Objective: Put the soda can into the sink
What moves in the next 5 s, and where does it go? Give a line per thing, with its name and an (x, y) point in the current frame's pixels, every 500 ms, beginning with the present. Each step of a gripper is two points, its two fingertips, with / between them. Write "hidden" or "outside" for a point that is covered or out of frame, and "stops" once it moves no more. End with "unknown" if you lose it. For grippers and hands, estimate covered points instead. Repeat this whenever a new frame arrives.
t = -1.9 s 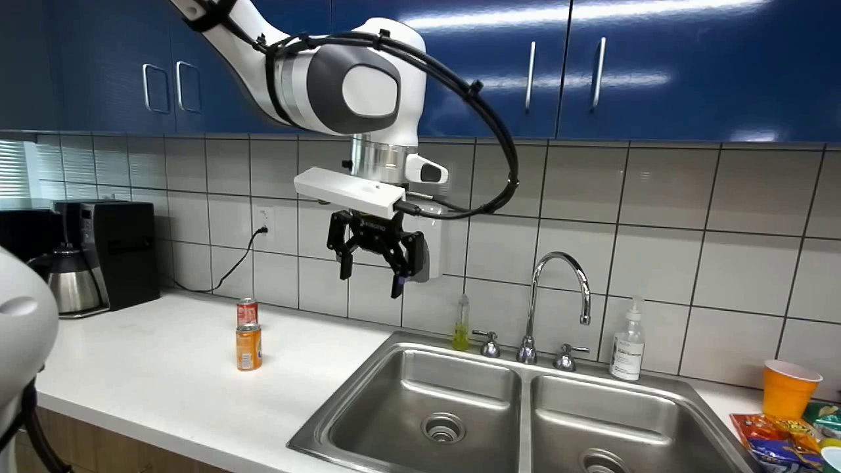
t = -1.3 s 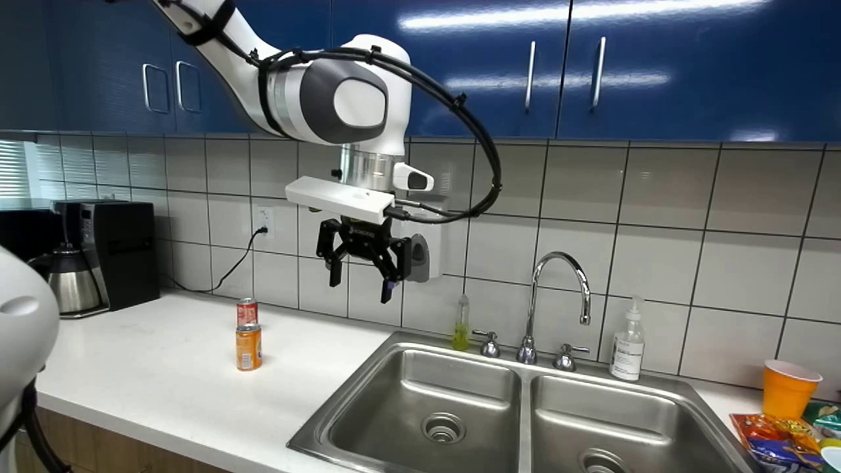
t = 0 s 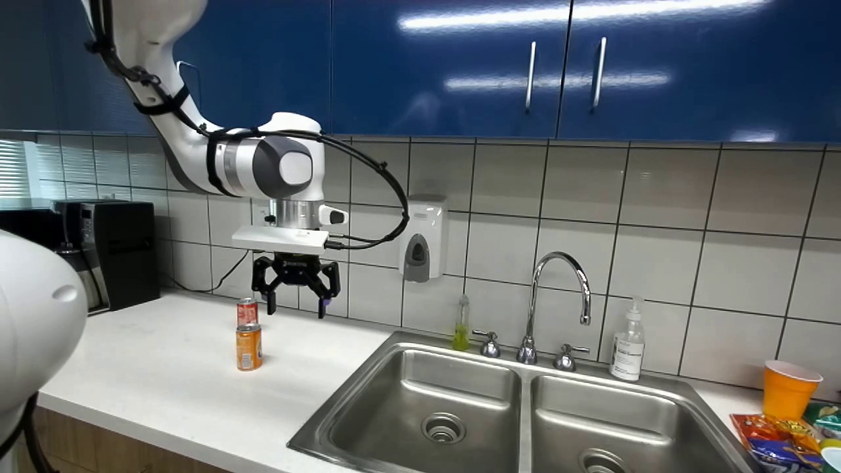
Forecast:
gripper: (321, 316)/(274, 314) (306, 315)/(260, 314) (295, 315)/(251, 315) (275, 317)/(232, 317) (254, 324)/(210, 325) (252, 331)/(210, 333) (256, 334)/(216, 336) (258, 334)/(218, 335) (262, 334)/(223, 336) stops

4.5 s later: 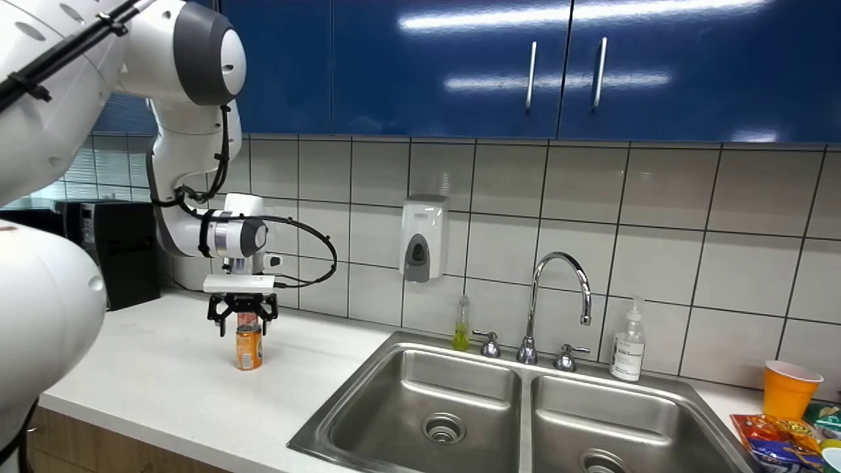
orange soda can: (248, 347) (248, 347) (248, 347) (249, 347) (252, 347) (257, 340) (262, 333) (269, 330) (277, 330) (285, 330) (312, 335)
gripper: (263, 334)/(225, 336) (265, 334)/(227, 336) (266, 336)/(229, 338) (263, 340)/(238, 342) (266, 340)/(242, 341) (272, 337)/(247, 338) (275, 328)/(250, 329) (282, 322)/(257, 324) (290, 320)/(264, 321) (298, 323)/(271, 324) (322, 326)/(296, 326)

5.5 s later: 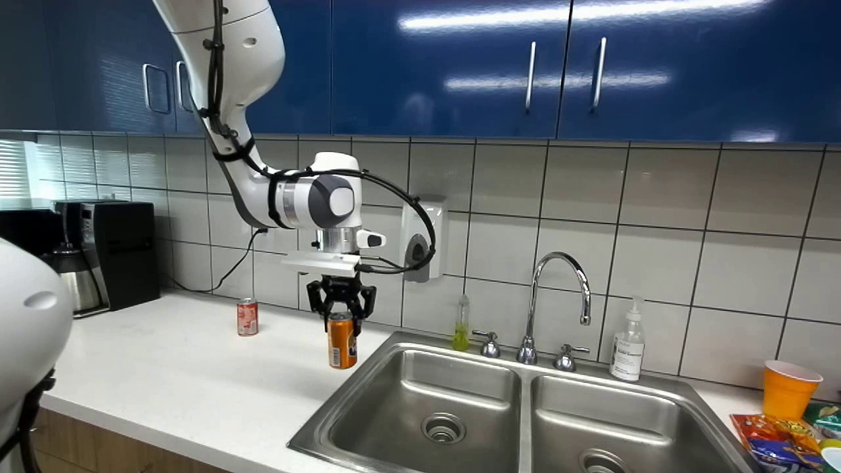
orange soda can: (342, 340) (367, 349) (378, 361) (386, 379) (392, 398) (395, 412) (396, 425) (395, 435) (394, 441) stops
gripper: (357, 334)/(331, 332) (383, 343)/(357, 339) (392, 357)/(367, 351) (399, 375)/(375, 368) (406, 395)/(382, 388) (409, 409)/(385, 401) (410, 421)/(386, 413) (411, 431)/(387, 423) (409, 438)/(385, 429) (408, 443)/(385, 434) (406, 451)/(383, 441)

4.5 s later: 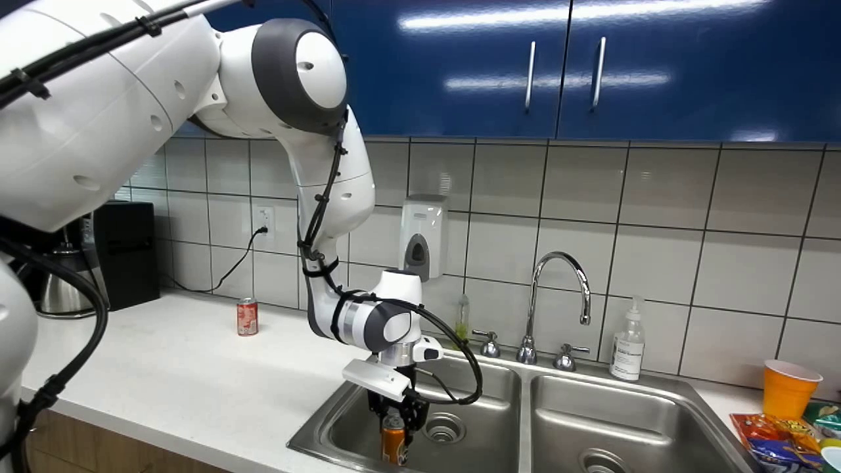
gripper: (408, 443)/(385, 434) (406, 450)/(383, 441) (408, 451)/(382, 440) (415, 449)/(380, 434) (420, 436)/(386, 422) (425, 417)/(391, 405) (429, 403)/(394, 391) (421, 396)/(385, 382) (411, 387)/(373, 372) (410, 375)/(370, 360) (409, 373)/(369, 359)

